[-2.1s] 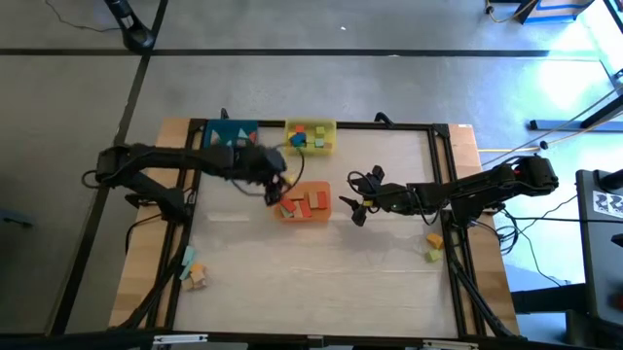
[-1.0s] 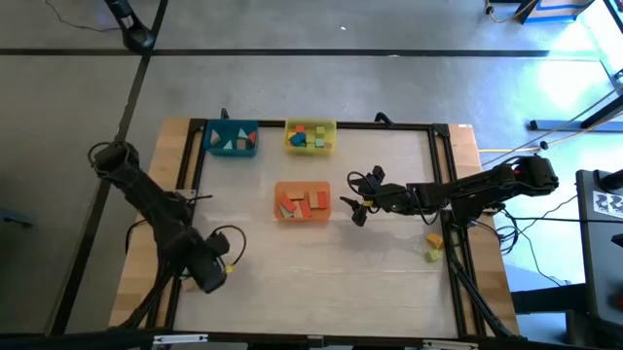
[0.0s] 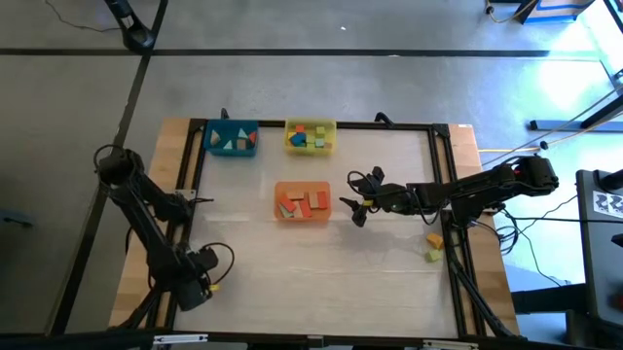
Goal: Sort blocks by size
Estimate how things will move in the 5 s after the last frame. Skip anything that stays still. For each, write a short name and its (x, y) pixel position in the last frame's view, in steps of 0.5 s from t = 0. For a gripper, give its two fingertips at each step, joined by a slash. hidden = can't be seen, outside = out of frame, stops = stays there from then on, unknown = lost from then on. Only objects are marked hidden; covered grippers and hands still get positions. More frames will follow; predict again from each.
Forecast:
robot's left gripper: (195, 270)/(201, 282) (198, 272)/(201, 278) (234, 225)/(238, 232) (271, 174)/(276, 181) (292, 140)/(297, 146) (294, 127)/(300, 132) (292, 127)/(301, 136) (277, 172)/(282, 186) (238, 219)/(243, 232) (214, 249)/(217, 263) (204, 257)/(205, 271)

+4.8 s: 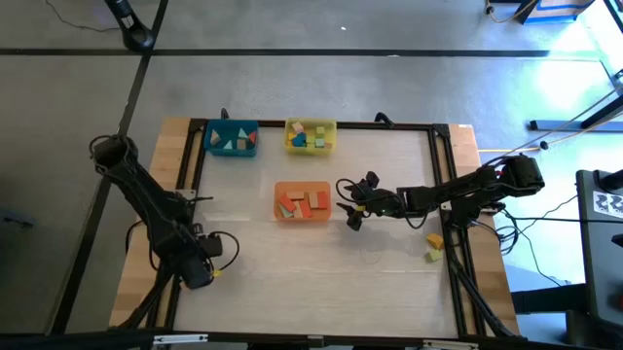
orange cube: hidden hidden hidden hidden (240, 243) (281, 188) (290, 136) (299, 122) (295, 130) (292, 137) (291, 138)
robot's left gripper: (206, 253)/(208, 267) (203, 257)/(204, 271) (202, 258)/(203, 272) (203, 261)/(203, 269) (241, 237)/(242, 244) (279, 183)/(281, 191) (289, 137)/(294, 143) (296, 122)/(302, 128) (290, 134)/(297, 144) (270, 184)/(275, 196) (237, 217)/(242, 229)

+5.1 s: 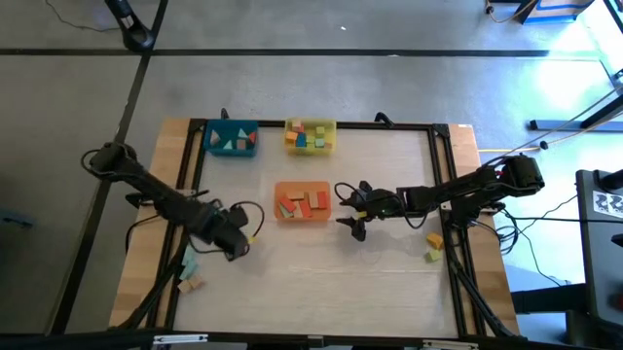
plain wooden cube: (195, 282) (195, 282) (195, 282) hidden hidden hidden hidden hidden hidden hidden (208, 276)
robot's left gripper: (232, 224)/(238, 236) (208, 246)/(215, 257) (194, 254)/(203, 264) (183, 260)/(192, 270) (184, 266)/(193, 275) (187, 267)/(196, 276) (189, 264)/(199, 272) (184, 270)/(194, 278) (186, 271)/(195, 280) (193, 267)/(201, 277) (185, 271)/(193, 280)

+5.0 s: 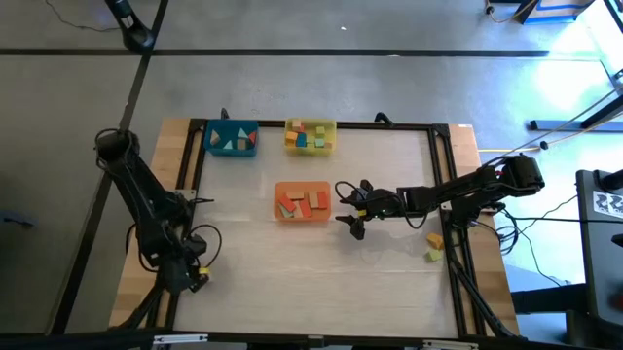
light teal rectangular block: hidden hidden hidden hidden (256, 206) (285, 198) hidden hidden hidden hidden (310, 193)
robot's left gripper: (185, 271)/(193, 280) (188, 269)/(195, 276) (189, 271)/(190, 273) (216, 241)/(217, 244) (256, 201)/(258, 204) (289, 191)/(291, 194) (296, 191)/(298, 194) (298, 188)/(302, 199) (274, 197)/(278, 211) (237, 239)/(242, 252) (225, 260)/(225, 275)

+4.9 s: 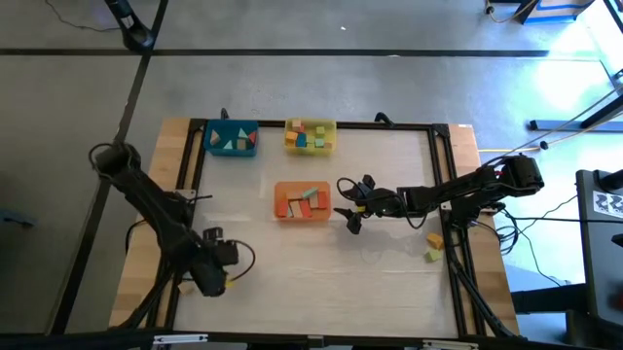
robot's left gripper: (228, 257)/(228, 272) (213, 266)/(215, 280) (208, 267)/(211, 281) (214, 273)/(215, 280) (257, 240)/(257, 248) (291, 172)/(295, 180) (306, 138)/(310, 144) (308, 120)/(313, 126) (303, 130)/(310, 141) (279, 170)/(285, 182) (280, 180)/(285, 193)
robot's right gripper: (334, 209)/(340, 194) (334, 209)/(340, 194) (334, 209)/(340, 194) (334, 209)/(340, 194) (334, 209)/(340, 194) (334, 209)/(340, 194) (334, 209)/(340, 194) (335, 208)/(341, 194) (346, 211)/(351, 196) (401, 249)/(405, 232) (429, 274)/(431, 256)

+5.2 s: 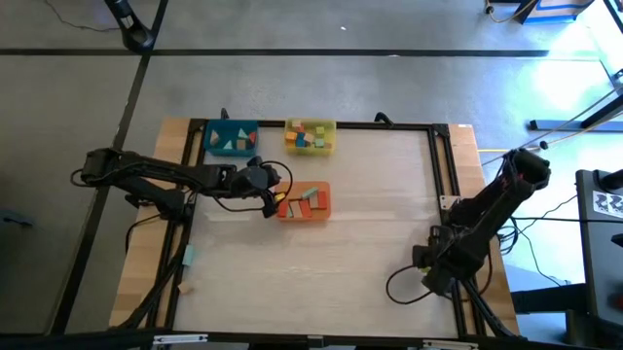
light green cube: hidden hidden hidden hidden hidden (332, 146) (323, 130) (320, 137) stops
robot's right gripper: (431, 270)/(431, 252) (434, 264)/(434, 246) (431, 261)/(431, 253) (392, 250)/(393, 242) (358, 192)/(360, 185) (331, 152)/(334, 146) (321, 136)/(326, 130) (323, 144)/(331, 130) (379, 199)/(383, 181) (418, 238)/(424, 221) (428, 254)/(433, 237)

